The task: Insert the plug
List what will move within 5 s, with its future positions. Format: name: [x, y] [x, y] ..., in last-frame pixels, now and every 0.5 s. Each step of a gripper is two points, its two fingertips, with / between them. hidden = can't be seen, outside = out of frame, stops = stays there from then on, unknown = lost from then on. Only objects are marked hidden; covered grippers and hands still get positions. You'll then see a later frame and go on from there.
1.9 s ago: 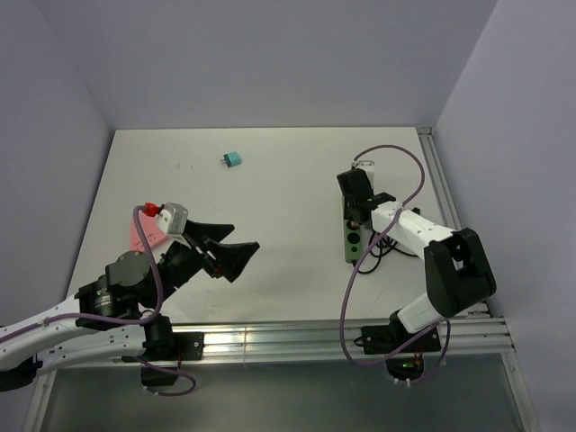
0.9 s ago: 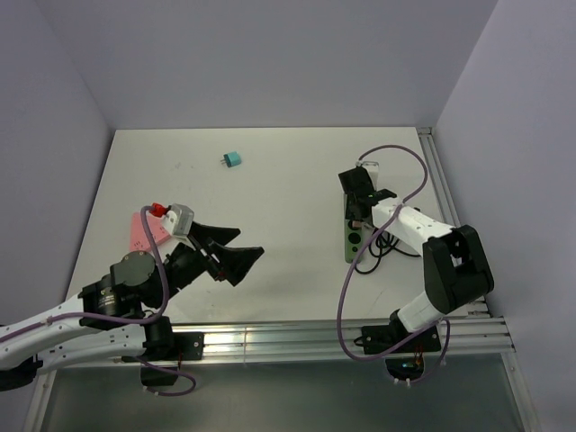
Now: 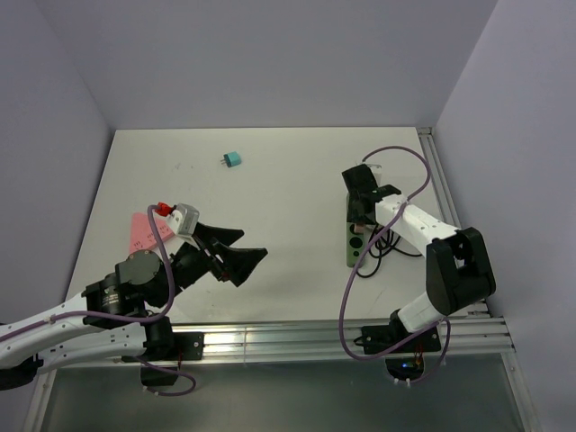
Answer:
robot's right gripper: [357, 219]/[365, 220] [355, 224]/[369, 225] [356, 221]/[368, 222] [359, 221]/[366, 222] [358, 224]/[365, 225] [357, 225]/[364, 226] [359, 224]/[366, 226] [359, 226]/[366, 228] [358, 226]/[364, 228] [358, 224]/[365, 226] [341, 234]/[363, 239]

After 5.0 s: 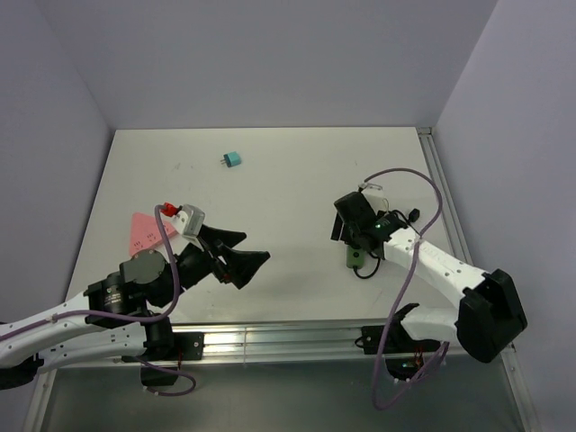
teal plug adapter: [231, 159] [231, 159] hidden [231, 159] [231, 159] [232, 157] [232, 156] [232, 155] hidden hidden [212, 99]
robot's left gripper: [246, 234]/[269, 252] [239, 216]/[272, 226] [223, 176]/[253, 168] [232, 146]/[259, 145] [220, 148]/[243, 162] [222, 148]/[242, 163] [225, 156]/[240, 169] [222, 154]/[240, 167] [224, 151]/[241, 163] [227, 155]/[236, 160] [211, 102]/[223, 102]
robot's right gripper: [339, 233]/[362, 237] [350, 218]/[371, 226] [345, 231]/[366, 237] [333, 239]/[354, 240] [328, 242]/[348, 240] [326, 244]/[346, 242] [325, 244]/[345, 242] [325, 244]/[345, 242] [325, 245]/[345, 243] [326, 244]/[346, 244] [321, 240]/[342, 245]

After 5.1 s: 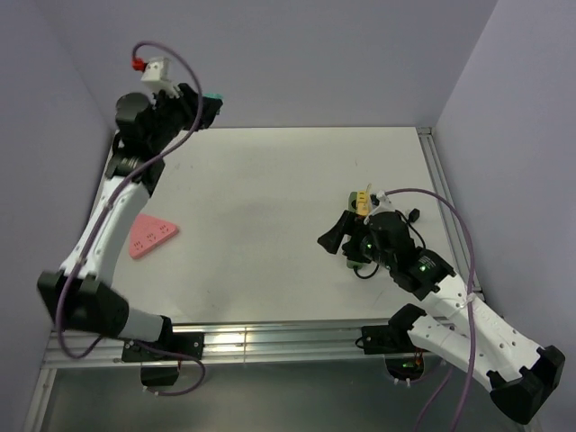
teal plug adapter: [212, 99] [226, 194] [240, 245] [245, 257] [244, 257] [244, 257] [271, 254] [315, 249] [347, 246] [357, 245] [363, 244]
robot's left gripper: [208, 101]/[220, 102] [234, 206]/[240, 216] [242, 244]/[245, 259] [245, 247]/[248, 263] [244, 247]/[248, 263] [244, 248]/[248, 264] [242, 240]/[248, 271] [239, 214]/[253, 243] [254, 194]/[273, 211] [236, 193]/[257, 203] [236, 194]/[257, 204]
robot's right gripper: [320, 239]/[342, 245] [307, 250]/[320, 253] [272, 254]/[285, 256] [241, 242]/[257, 246] [235, 250]/[251, 254] [234, 253]/[244, 255] [233, 258]/[241, 259] [284, 245]/[293, 245] [357, 234]/[367, 236] [364, 241]/[374, 242] [359, 237]/[368, 238]

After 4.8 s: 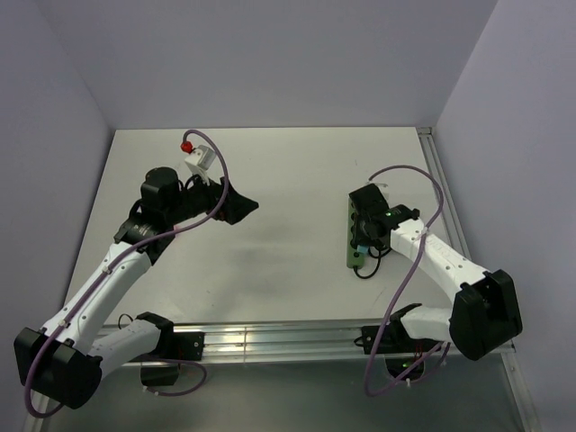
robot's right gripper: [360, 240]/[369, 241] [357, 235]/[367, 235] [356, 234]/[365, 233] [355, 234]/[364, 235] [355, 233]/[363, 236] [349, 232]/[358, 234] [351, 233]/[359, 236] [351, 234]/[359, 237] [348, 233]/[356, 236] [335, 245]/[348, 250] [335, 247]/[351, 252]

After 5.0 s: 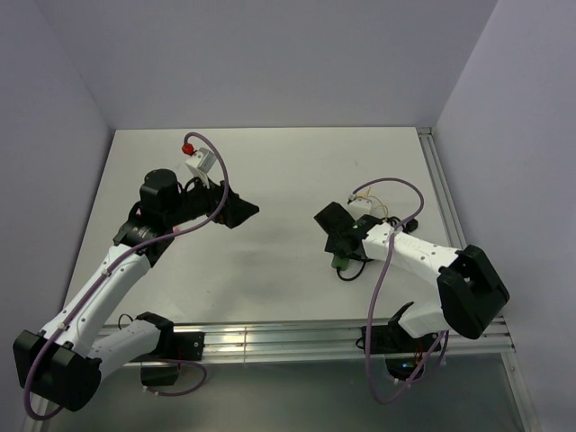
robot's right gripper: [336, 247]/[351, 252] [345, 247]/[353, 249] [346, 245]/[355, 247] [348, 242]/[356, 244] [348, 243]/[357, 245] [347, 243]/[355, 245] [347, 243]/[355, 245] [339, 232]/[359, 236] [344, 220]/[361, 223] [353, 223]/[360, 225] [353, 225]/[360, 227]

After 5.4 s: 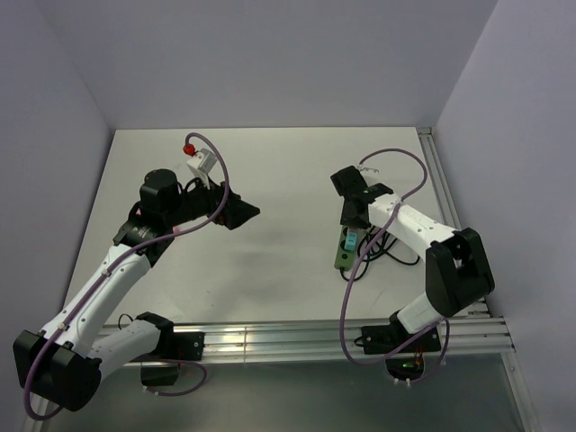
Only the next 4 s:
robot's right gripper: [351, 225]/[358, 226] [351, 225]/[358, 227] [352, 225]/[359, 227] [350, 223]/[364, 226] [348, 222]/[364, 225] [346, 227]/[361, 229] [343, 225]/[357, 227] [344, 213]/[371, 219] [341, 229]/[368, 237]

